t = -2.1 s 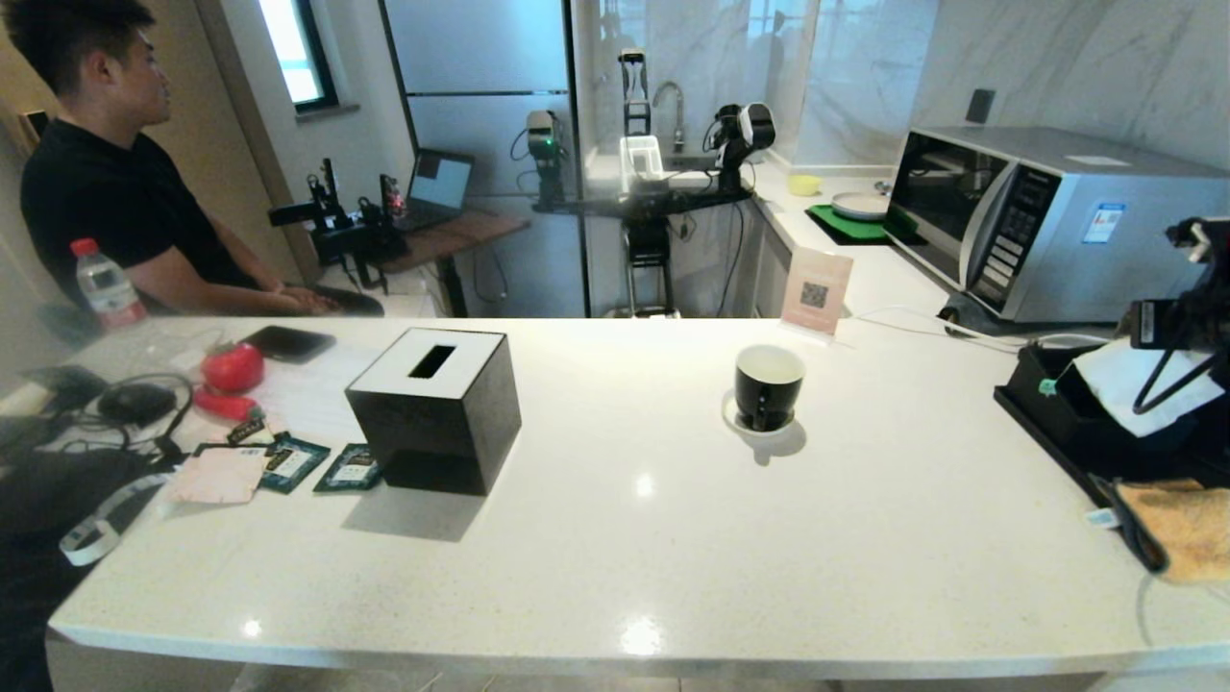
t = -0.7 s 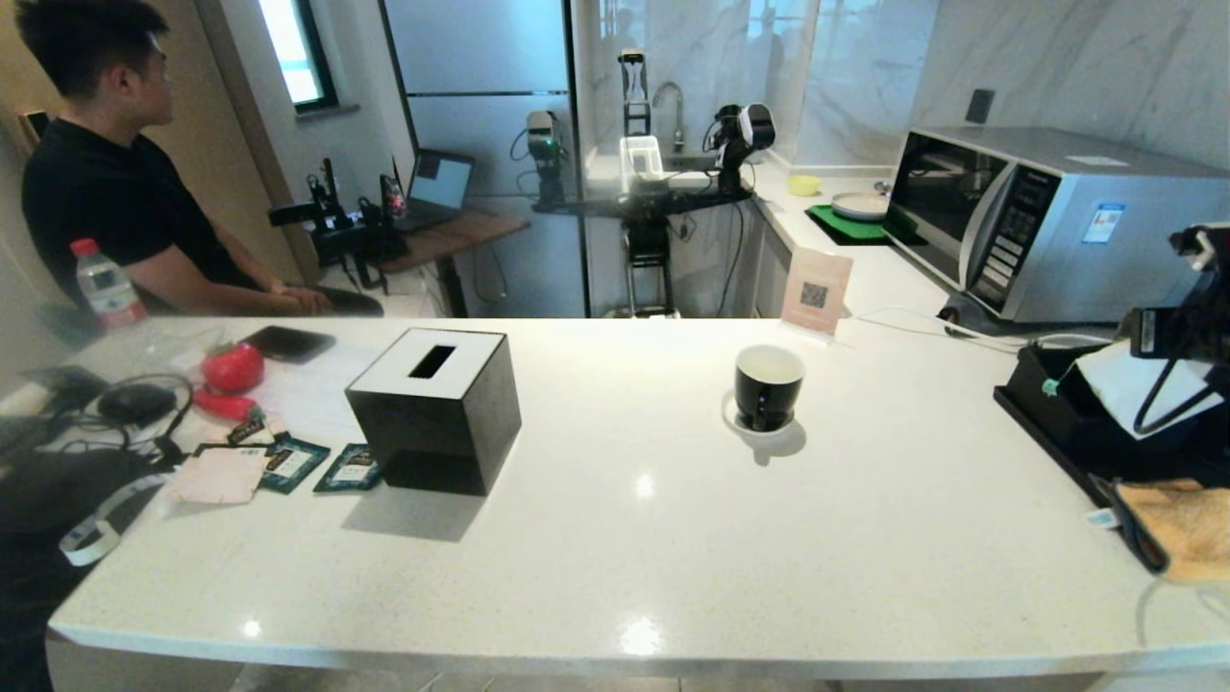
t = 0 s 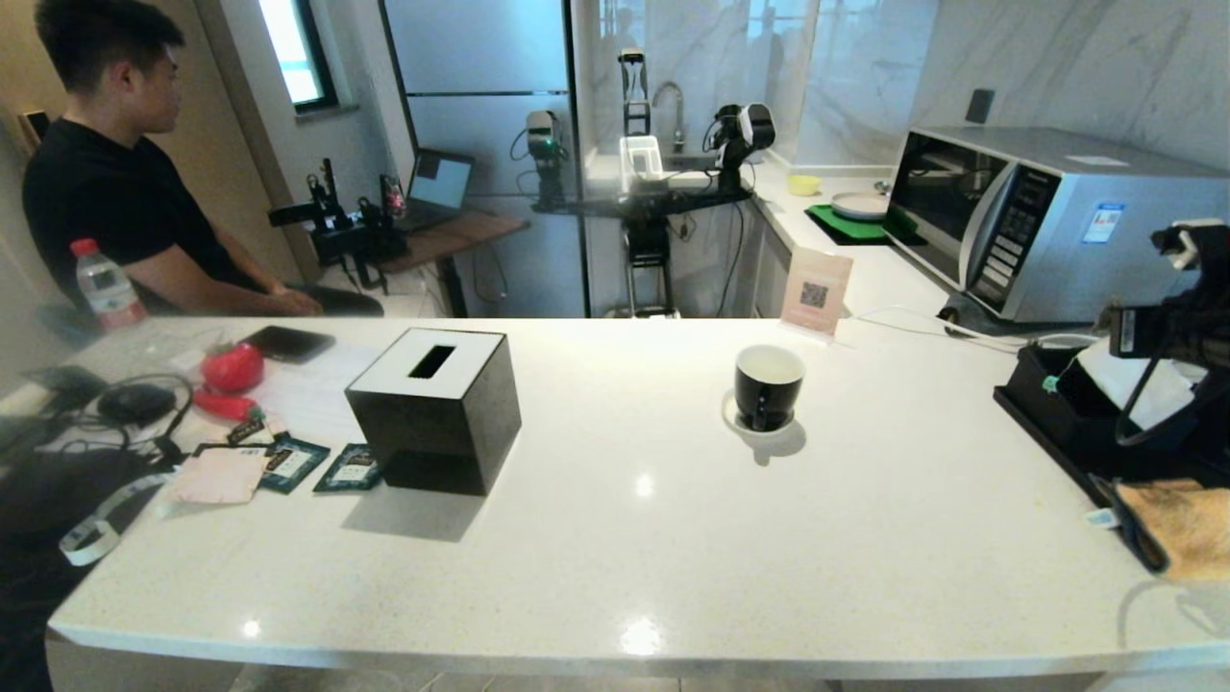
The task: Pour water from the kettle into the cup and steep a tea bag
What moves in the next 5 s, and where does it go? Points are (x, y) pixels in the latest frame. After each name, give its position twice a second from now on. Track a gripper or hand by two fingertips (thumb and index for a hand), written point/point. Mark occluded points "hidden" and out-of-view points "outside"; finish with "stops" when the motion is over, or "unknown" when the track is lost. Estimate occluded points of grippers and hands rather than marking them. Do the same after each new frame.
pyramid tea bag: (1109, 319) (1120, 296) (1120, 290) (1118, 275) (1098, 255) (1050, 228) (1003, 201) (918, 190) (834, 194) (770, 213) (733, 222)
white paper napkin: (1144, 381) (1118, 392) (1086, 411) stops
robot's right gripper: (1100, 309)/(1103, 309) (1111, 289)/(1113, 289) (1113, 285)/(1115, 285) (1118, 273)/(1120, 273) (1106, 249)/(1108, 249) (1074, 220)/(1076, 220) (1005, 197)/(1007, 196) (917, 181)/(919, 180) (831, 184)/(833, 184) (764, 201)/(766, 200) (729, 215)/(731, 214)

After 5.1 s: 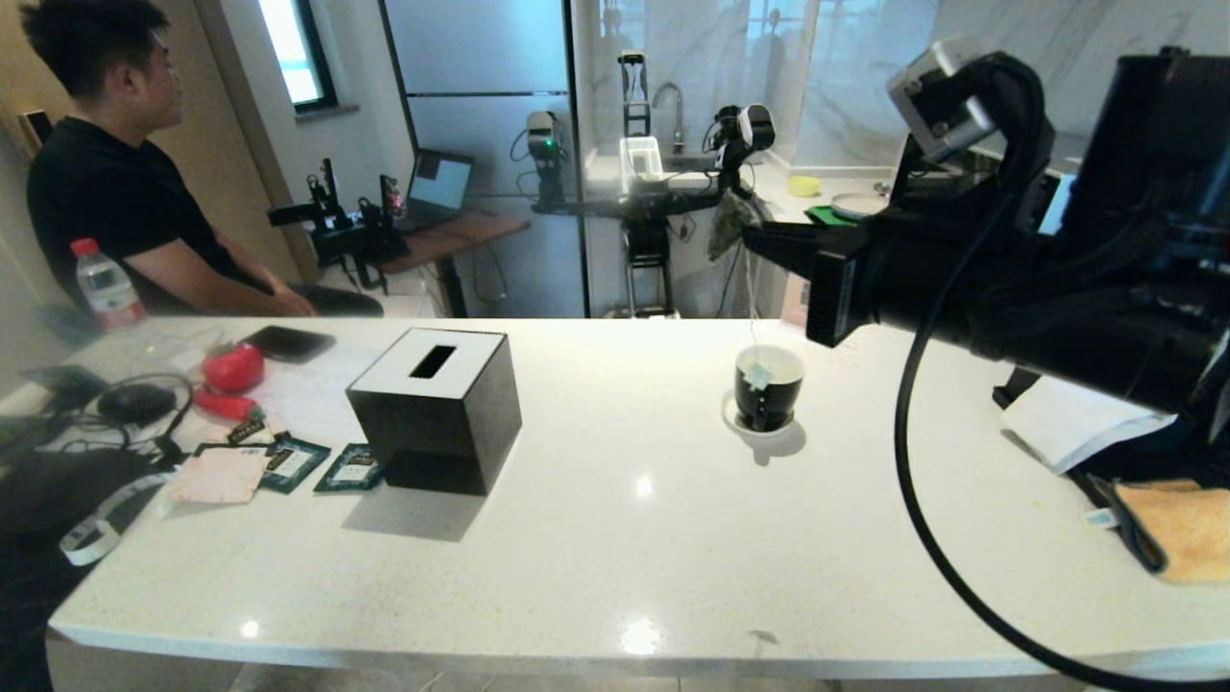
pyramid tea bag: (728, 223) (730, 218) (734, 210) (741, 197) (750, 185) (748, 172) (739, 179) (727, 197) (722, 204) stops
human hand on the right: (304, 302)/(313, 313) (304, 302)/(313, 313) (307, 302)/(319, 313) (307, 302)/(319, 313) (307, 302)/(319, 313) (307, 302)/(319, 313) (307, 302)/(319, 313) outside (307, 302)/(319, 314) (305, 308)/(318, 316) (331, 304)/(350, 311)
robot's left gripper: outside outside outside outside (105, 450)/(108, 451) (366, 343)/(368, 344) (570, 320)/(571, 321) (661, 352)/(663, 354) (687, 379)/(697, 386) (677, 371)/(725, 407) (674, 367)/(738, 416)
robot's right gripper: (726, 215)/(728, 214) (725, 209)/(727, 208) (731, 200)/(734, 199) (736, 188)/(739, 187) (745, 177)/(748, 176) (747, 163)/(749, 162) (737, 170)/(740, 169) (720, 190)/(722, 189) stops

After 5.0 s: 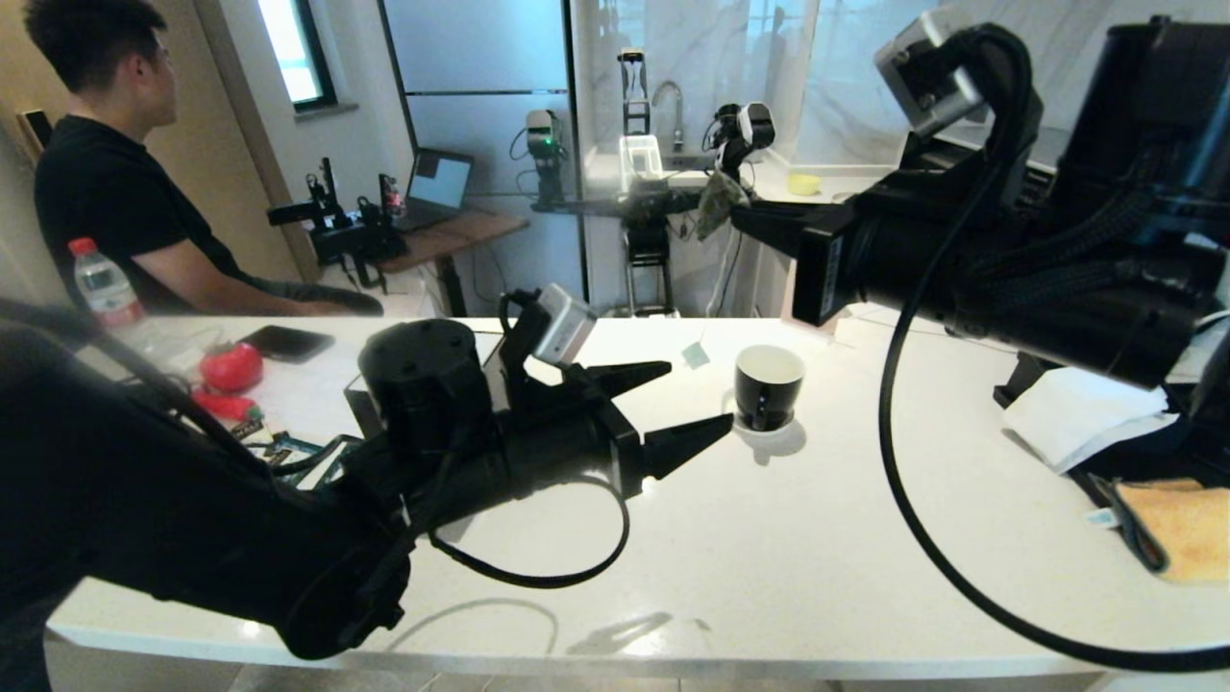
pyramid tea bag: (717, 204) (719, 200) (721, 200) (721, 192) (721, 188) (719, 194) (719, 198) (718, 201) (717, 207) (719, 221) (751, 255)
human hand on the right: (331, 304)/(350, 311) (300, 304)/(311, 315) (300, 304)/(311, 315) (325, 304)/(346, 314) (298, 309)/(313, 317) (339, 294)/(342, 309) (344, 294)/(361, 306) (283, 300)/(296, 311) stops
robot's left gripper: (674, 367)/(738, 416) (680, 345)/(751, 398) (690, 342)/(764, 397) (697, 338)/(770, 392) (699, 333)/(772, 387) (701, 333)/(774, 388) (707, 335)/(770, 383) (736, 355)/(739, 358) (732, 353)/(734, 354) stops
robot's right gripper: (712, 194)/(714, 193) (714, 190)/(716, 189) (715, 191)/(717, 190) (716, 182)/(719, 180) (716, 178)/(718, 177) (714, 183)/(717, 182) (714, 187)/(716, 186) (713, 191)/(715, 189) (711, 195)/(713, 194) (715, 213)/(717, 212) (763, 229)/(765, 228)

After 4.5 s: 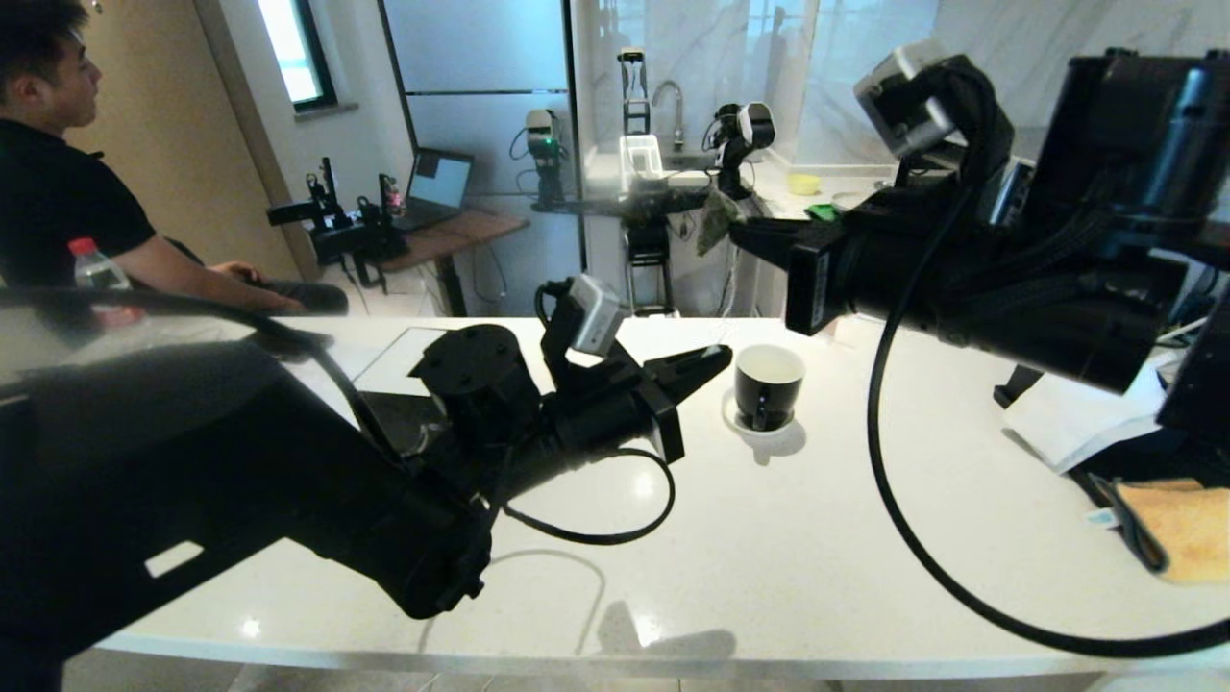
pyramid tea bag: (717, 219) (749, 253) (781, 287) (792, 324) (759, 373) (671, 440) (694, 464) (724, 466) (653, 486) (725, 472) (756, 486)
human hand on the right: (292, 302)/(304, 311) (292, 302)/(304, 311) (292, 302)/(305, 311) (292, 302)/(306, 311) (292, 302)/(306, 311) (292, 302)/(306, 311) (292, 302)/(306, 311) (321, 294)/(335, 300) (382, 276)/(397, 275) (417, 269)/(432, 264) (417, 269)/(432, 265)
robot's left gripper: (732, 349)/(733, 350) (727, 345)/(729, 346) (722, 364)/(724, 365) (723, 367)/(725, 368) (726, 369)/(727, 370) (725, 367)/(726, 369) (722, 364)/(724, 365) (714, 366)/(716, 368) (711, 373)/(713, 375) (713, 379)/(714, 381) (717, 388)/(719, 389)
robot's right gripper: (714, 211)/(716, 210) (760, 227)/(762, 226) (785, 278)/(787, 277) (788, 322)/(790, 321) (792, 341)/(794, 340) (786, 347)/(808, 334) (769, 332)/(829, 297) (795, 265)/(885, 232) (903, 192)/(1029, 178) (995, 169)/(1049, 166) (1178, 232)/(1182, 232)

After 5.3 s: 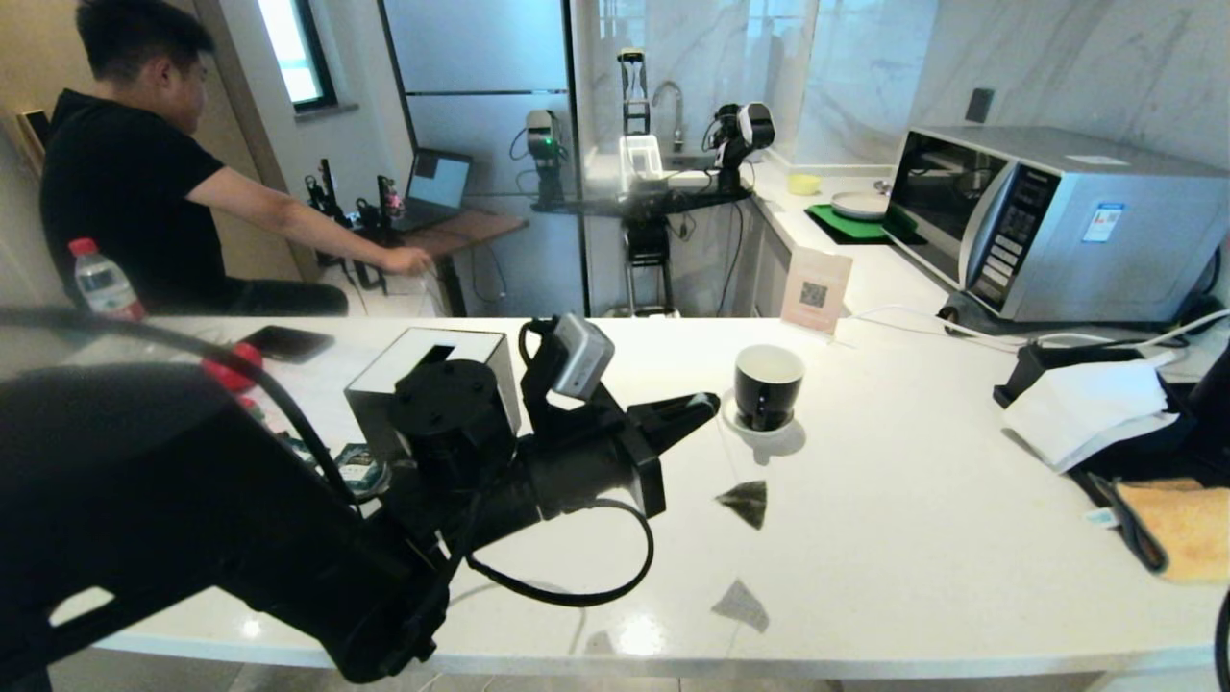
pyramid tea bag: (746, 502) (747, 499) (743, 504) (710, 552) (699, 535) (739, 488) (725, 496) (710, 504) (674, 450) (677, 433) (697, 420)
robot's left gripper: (720, 399)/(721, 400) (730, 416)/(732, 418) (734, 420)/(736, 422) (732, 423)/(734, 424) (731, 419)/(732, 421) (736, 413)/(737, 415) (731, 386)/(733, 388) (718, 374)/(720, 376) (696, 318)/(698, 319) (683, 294)/(684, 295) (704, 277)/(706, 278)

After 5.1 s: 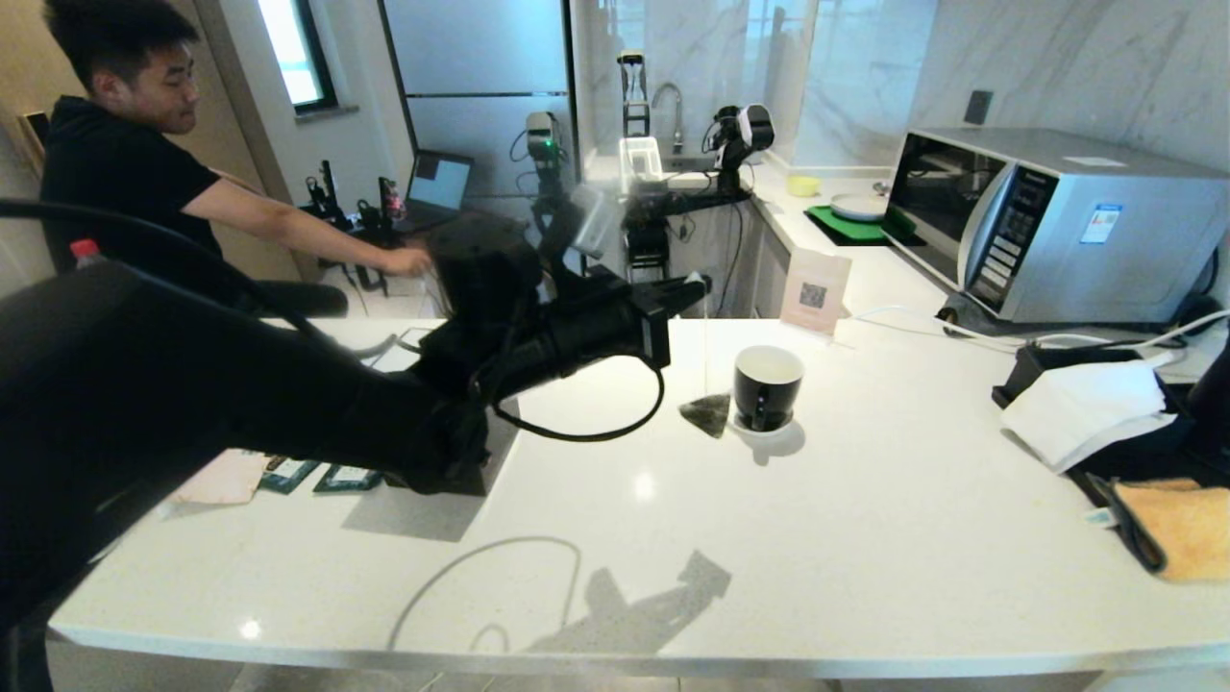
pyramid tea bag: (707, 413) (732, 394) (754, 383) (768, 362) (773, 358) (773, 381) (772, 383) (779, 404) (780, 397) (776, 383) (763, 369)
robot's left gripper: (709, 278)/(711, 279) (741, 262)/(743, 263) (773, 252)/(775, 252) (793, 244)/(795, 244) (810, 260)/(812, 261) (807, 275)/(808, 276) (804, 290)/(805, 290) (803, 300)/(804, 301) (798, 293)/(800, 294) (787, 266)/(788, 267) (785, 250)/(787, 251)

